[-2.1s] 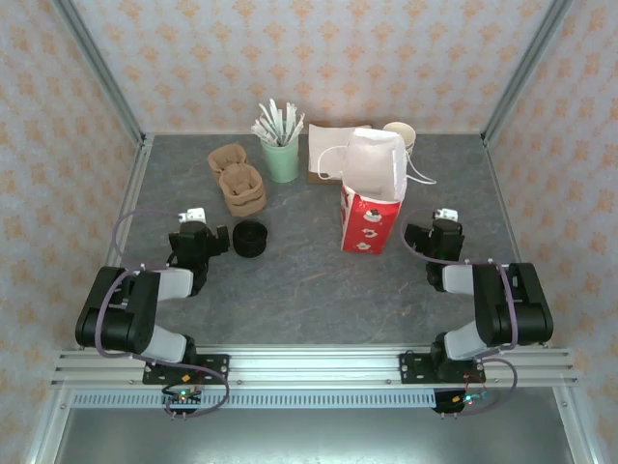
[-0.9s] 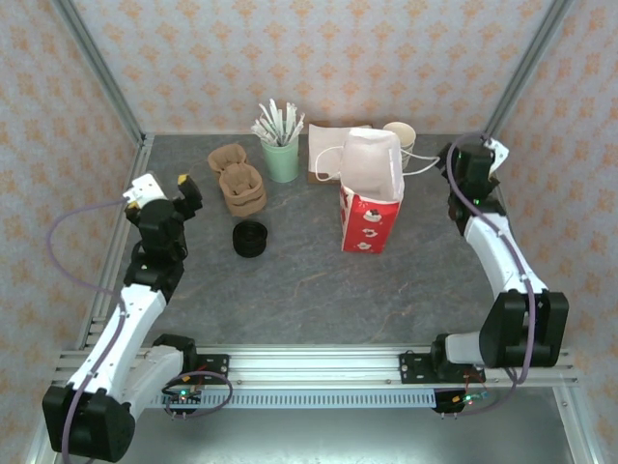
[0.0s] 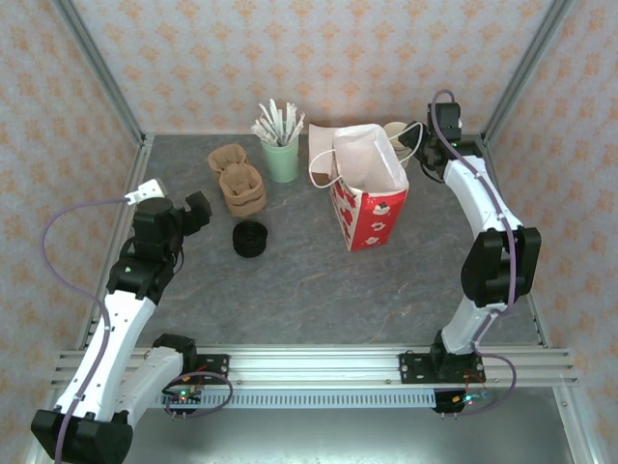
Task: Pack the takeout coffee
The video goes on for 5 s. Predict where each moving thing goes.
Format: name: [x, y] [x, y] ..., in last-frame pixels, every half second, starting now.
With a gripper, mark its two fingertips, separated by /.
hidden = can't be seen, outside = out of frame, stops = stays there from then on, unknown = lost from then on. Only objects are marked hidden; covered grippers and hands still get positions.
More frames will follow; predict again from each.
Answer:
green paper cup: [396, 141] [396, 141] [396, 141] [400, 134] [422, 120] [405, 168] [378, 231] [351, 294] [315, 286] [308, 276] [307, 268]
robot's left gripper: [160, 213]/[195, 197] [161, 214]/[197, 198] [161, 214]/[196, 198] [160, 211]/[196, 195] [156, 209]/[192, 193] [163, 211]/[199, 198] [196, 242]/[226, 231] [213, 252]/[237, 238] [220, 250]/[238, 238] [224, 248]/[241, 235] [229, 242]/[241, 232]
robot's right gripper: [408, 137]/[425, 151] [410, 137]/[420, 145] [412, 139]/[415, 141] [417, 136]/[417, 136] [443, 115]/[443, 115] [478, 180]/[478, 180] [430, 268]/[430, 268] [369, 284]/[369, 284] [329, 275]/[329, 275] [326, 259]/[326, 259] [324, 259]/[326, 259]

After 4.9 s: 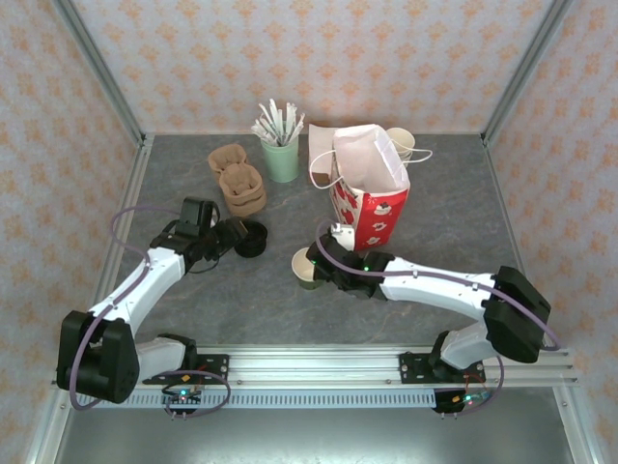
black cup lid: [250, 235] [250, 235] [250, 235] [250, 235] [251, 233] [250, 231] [260, 226] [275, 218] [290, 214] [298, 218] [308, 216]
robot's left gripper: [228, 243]/[241, 233] [232, 239]/[241, 232] [233, 240]/[241, 232] [234, 241]/[241, 234] [237, 235]/[241, 232] [238, 234]/[240, 232] [236, 222]/[238, 220] [251, 201]/[253, 200] [271, 213]/[274, 213] [279, 216]/[281, 216] [283, 215]/[286, 216]
robot's right gripper: [326, 259]/[327, 259] [319, 260]/[324, 261] [312, 259]/[325, 260] [314, 254]/[328, 255] [315, 252]/[330, 254] [316, 249]/[331, 250] [313, 239]/[327, 242] [296, 220]/[311, 222] [303, 213]/[318, 214] [308, 211]/[320, 212] [318, 214]/[319, 214]

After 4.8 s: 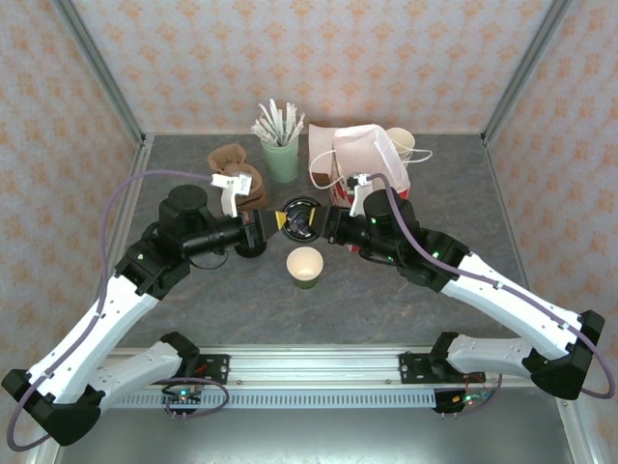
black cup lid: [302, 218] [316, 213] [315, 227] [314, 240] [313, 254] [313, 254] [314, 258] [311, 245] [304, 246] [301, 252] [300, 255]
robot's left gripper: [282, 216]/[284, 216] [280, 213]/[291, 215] [268, 209]/[284, 228] [292, 242]/[295, 274] [299, 246]/[299, 266] [301, 252]/[300, 265] [301, 258]/[300, 262] [303, 249]/[304, 252] [291, 242]/[293, 243] [289, 252]/[290, 252] [289, 255]/[289, 255]
robot's right gripper: [312, 213]/[320, 213] [332, 206]/[332, 206] [340, 214]/[340, 214] [329, 248]/[329, 249] [324, 255]/[324, 255] [324, 255]/[324, 255] [322, 252]/[329, 255] [343, 229]/[360, 233] [346, 244]/[360, 250] [333, 257]/[345, 265] [329, 252]/[339, 260]

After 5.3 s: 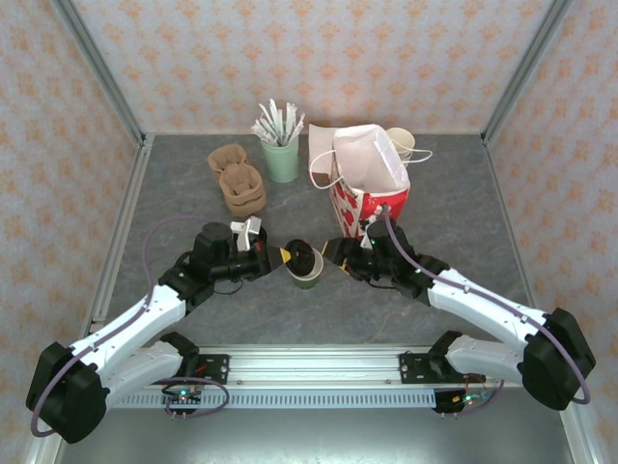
robot's left gripper: [288, 257]/[288, 257] [289, 259]/[289, 259] [288, 260]/[291, 258] [286, 263]/[290, 261] [285, 265]/[291, 262] [283, 268]/[293, 263] [282, 262]/[298, 256] [289, 270]/[305, 265] [289, 271]/[304, 267] [287, 268]/[304, 263] [290, 265]/[300, 262]
robot's right gripper: [324, 251]/[335, 260] [320, 251]/[332, 260] [317, 253]/[330, 262] [315, 251]/[328, 260] [312, 251]/[326, 260] [311, 249]/[325, 258] [311, 254]/[325, 262] [311, 257]/[325, 264] [313, 259]/[327, 265] stops

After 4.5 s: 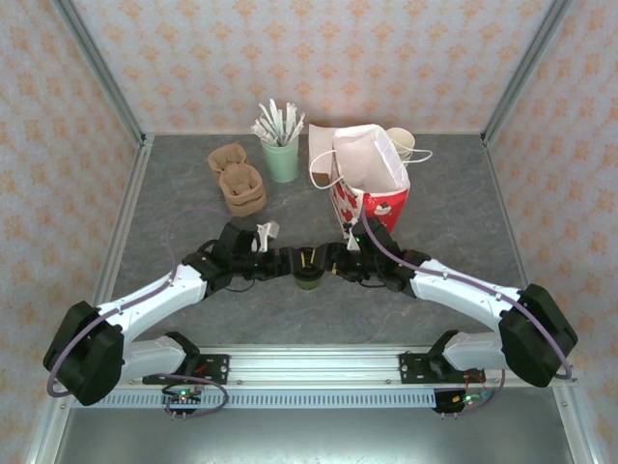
robot's left gripper: [288, 268]/[304, 263] [290, 265]/[300, 262] [292, 264]/[300, 262] [292, 264]/[300, 261] [292, 264]/[300, 262] [291, 267]/[303, 263] [287, 255]/[302, 252] [271, 236]/[289, 232] [234, 199]/[254, 192] [208, 179]/[219, 169] [207, 172]/[216, 162]

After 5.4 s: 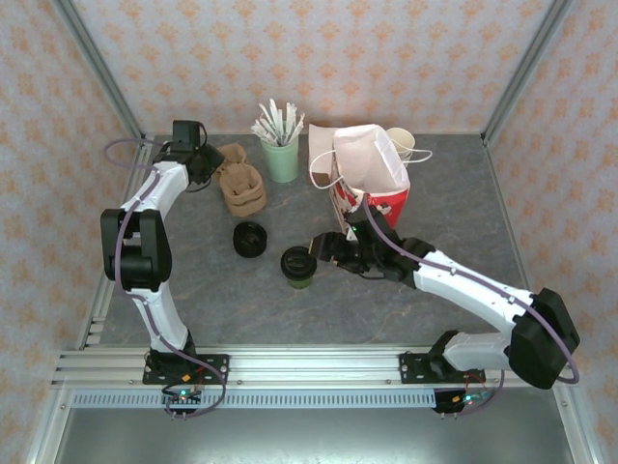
brown pulp cup carrier: [236, 172] [236, 172] [236, 172] [236, 172] [239, 170] [235, 152] [233, 133] [242, 169] [245, 180] [247, 181] [268, 175]
robot's left gripper: [209, 169]/[216, 159] [206, 168]/[214, 158] [207, 170]/[215, 160] [210, 169]/[215, 162] [215, 161]/[216, 160] [213, 134]/[213, 133] [204, 99]/[204, 99] [214, 143]/[214, 142] [216, 151]/[216, 151] [219, 152]/[219, 152] [210, 154]/[222, 145]
robot's right gripper: [313, 249]/[331, 257] [315, 250]/[333, 257] [315, 250]/[333, 257] [314, 249]/[333, 256] [313, 246]/[332, 253] [316, 235]/[334, 241] [321, 202]/[335, 206] [296, 206]/[304, 201] [280, 208]/[287, 203] [271, 211]/[275, 208] [287, 207]/[287, 207]

